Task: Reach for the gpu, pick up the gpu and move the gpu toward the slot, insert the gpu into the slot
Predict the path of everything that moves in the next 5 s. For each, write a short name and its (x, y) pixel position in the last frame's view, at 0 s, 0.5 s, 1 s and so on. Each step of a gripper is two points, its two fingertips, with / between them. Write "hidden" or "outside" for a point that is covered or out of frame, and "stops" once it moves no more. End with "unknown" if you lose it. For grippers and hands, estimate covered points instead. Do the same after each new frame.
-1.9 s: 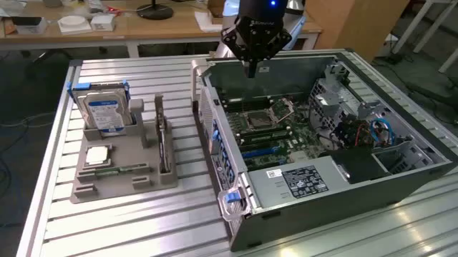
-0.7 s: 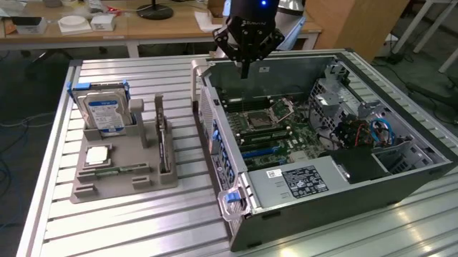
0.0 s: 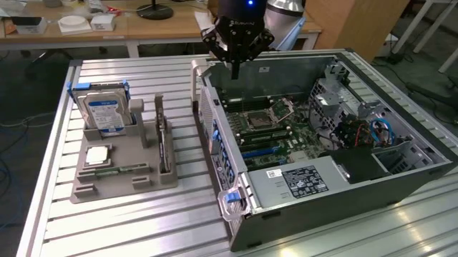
gripper: (234, 77)/(234, 77) (227, 77)/(227, 77) (219, 78)/(219, 78) (212, 79)/(212, 79) (205, 80)/(204, 80) (197, 80)/(197, 80) (190, 81)/(190, 81) (183, 82)/(183, 82) (176, 83)/(175, 83) (169, 84)/(169, 84) (163, 85)/(163, 85)

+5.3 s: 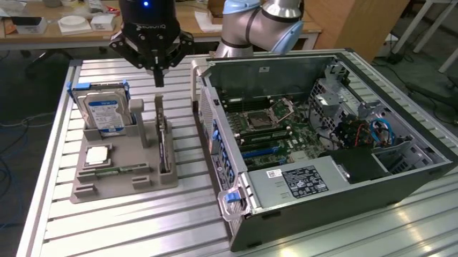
gripper: (159, 85)/(159, 85) (154, 86)/(154, 86) (148, 87)/(148, 87) (146, 87)/(146, 87) (146, 87)/(146, 87) (150, 87)/(143, 87) (156, 86)/(137, 87) (158, 86)/(133, 88) (158, 89)/(134, 92) (159, 93)/(134, 96) (159, 96)/(135, 99)

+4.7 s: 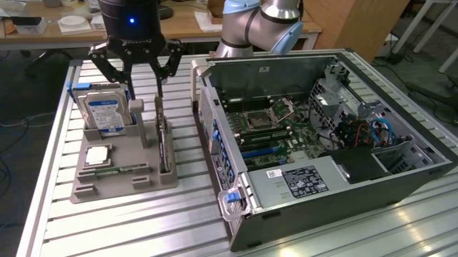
gripper: (159, 94)/(134, 97) (160, 97)/(136, 100) (161, 101)/(137, 103) (161, 104)/(138, 107) (162, 108)/(138, 110) (162, 111)/(139, 114) (163, 115)/(140, 118) (163, 118)/(141, 121) (164, 121)/(142, 124) (164, 125)/(142, 128) (165, 128)/(143, 131)

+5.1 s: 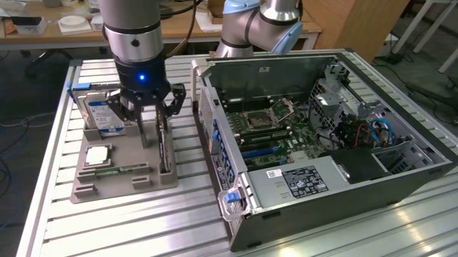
gripper: (165, 129)/(143, 132) (167, 132)/(145, 134) (167, 134)/(146, 137) (168, 137)/(147, 138) (170, 138)/(149, 139) (170, 140)/(150, 141) (171, 142)/(151, 144) stops

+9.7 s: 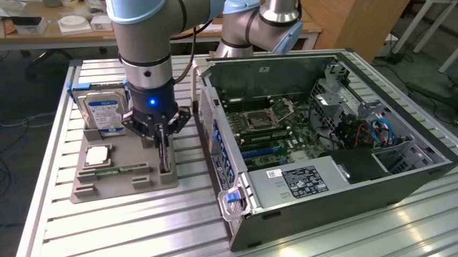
graphics card: (163, 143) (163, 143) (163, 142) (162, 140) (161, 137) (161, 134) (160, 131) (159, 127) (159, 122) (158, 117) (156, 111)
gripper: (166, 144)/(159, 145) (166, 144)/(159, 145) (166, 144)/(159, 145) (166, 140)/(158, 141) (165, 137)/(157, 138) (165, 134)/(157, 135) (164, 131)/(156, 132) (164, 127)/(156, 128) (163, 122)/(155, 123) (162, 117)/(154, 118) (162, 111)/(153, 112)

